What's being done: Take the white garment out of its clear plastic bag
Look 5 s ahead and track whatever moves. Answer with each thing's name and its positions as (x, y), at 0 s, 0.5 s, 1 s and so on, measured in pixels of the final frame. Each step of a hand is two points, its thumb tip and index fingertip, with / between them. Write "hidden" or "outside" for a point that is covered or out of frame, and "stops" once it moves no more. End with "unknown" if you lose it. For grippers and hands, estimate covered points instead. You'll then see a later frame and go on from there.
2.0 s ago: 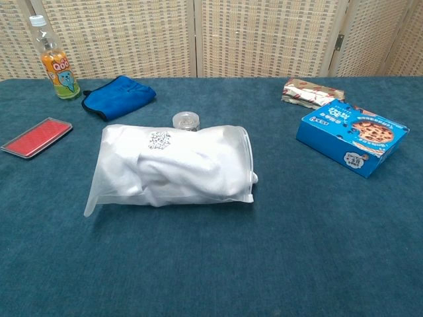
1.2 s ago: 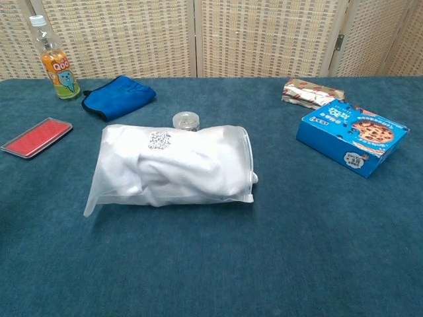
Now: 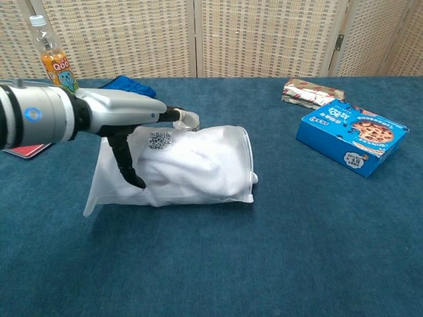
clear plastic bag: (173, 166) (163, 162) (199, 131) (244, 102) (266, 98) (272, 100) (266, 102) (264, 114) (250, 147) (256, 176) (261, 185)
white garment: (176, 166) (169, 161) (207, 128) (252, 99) (273, 95) (279, 98) (273, 99) (272, 112) (258, 145) (262, 177) (266, 186)
left robot hand: (144, 186)/(196, 125) (169, 174)/(200, 128) (201, 147)/(228, 84) (239, 127)/(269, 49) (257, 125)/(289, 44) (265, 127)/(297, 46) (265, 127)/(298, 46) (260, 134)/(295, 57) (237, 164)/(278, 104) (197, 180)/(249, 116) (147, 179)/(211, 115)
right robot hand: outside outside outside (422, 85)/(410, 25) (399, 81)/(371, 34) (385, 81)/(350, 45) (369, 84)/(350, 68) (366, 95)/(355, 82) (364, 124)/(360, 115) (354, 154)/(348, 146) (355, 159)/(348, 151)

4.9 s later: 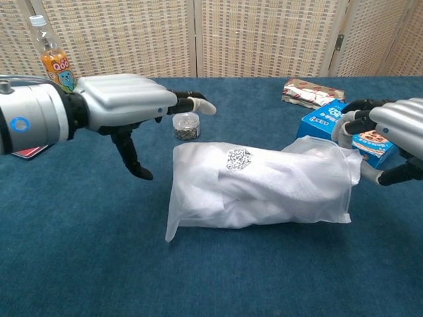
clear plastic bag: (261, 185) (261, 185) (261, 185) (261, 185) (261, 185) (261, 185) (260, 186) (256, 190) (248, 194) (218, 181) (182, 166)
white garment: (266, 186) (266, 186) (266, 186) (266, 186) (266, 186) (266, 186) (266, 186) (261, 190) (256, 193) (272, 170) (301, 146)
left robot hand: (151, 178)/(215, 112) (119, 185)/(190, 136) (119, 218)/(196, 187) (140, 236)/(219, 213) (147, 233)/(223, 212) (157, 234)/(207, 223) (160, 233)/(180, 230) (156, 232)/(160, 228) (148, 228)/(152, 224) (115, 208)/(119, 203) (81, 189)/(85, 183)
right robot hand: (356, 159)/(348, 151) (355, 161)/(348, 152) (354, 161)/(348, 153) (354, 162)/(347, 153) (354, 163)/(347, 154) (354, 164)/(348, 156) (354, 166)/(348, 157) (352, 167)/(346, 158) (352, 164)/(345, 156) (387, 118)/(379, 110) (419, 59)/(418, 51)

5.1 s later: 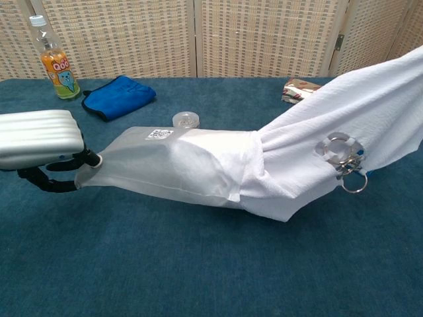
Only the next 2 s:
clear plastic bag: (177, 164) (147, 161) (160, 153) (180, 149) (180, 151)
white garment: (305, 143) (341, 181) (348, 197) (345, 199) (341, 205)
left robot hand: (77, 186)/(80, 180) (54, 179)/(58, 173) (71, 175)/(80, 163) (73, 175)/(118, 134) (44, 170)/(103, 98)
right robot hand: (422, 52)/(422, 43) (422, 46)/(422, 37) (419, 68)/(417, 59) (401, 104)/(384, 80) (393, 132)/(348, 52)

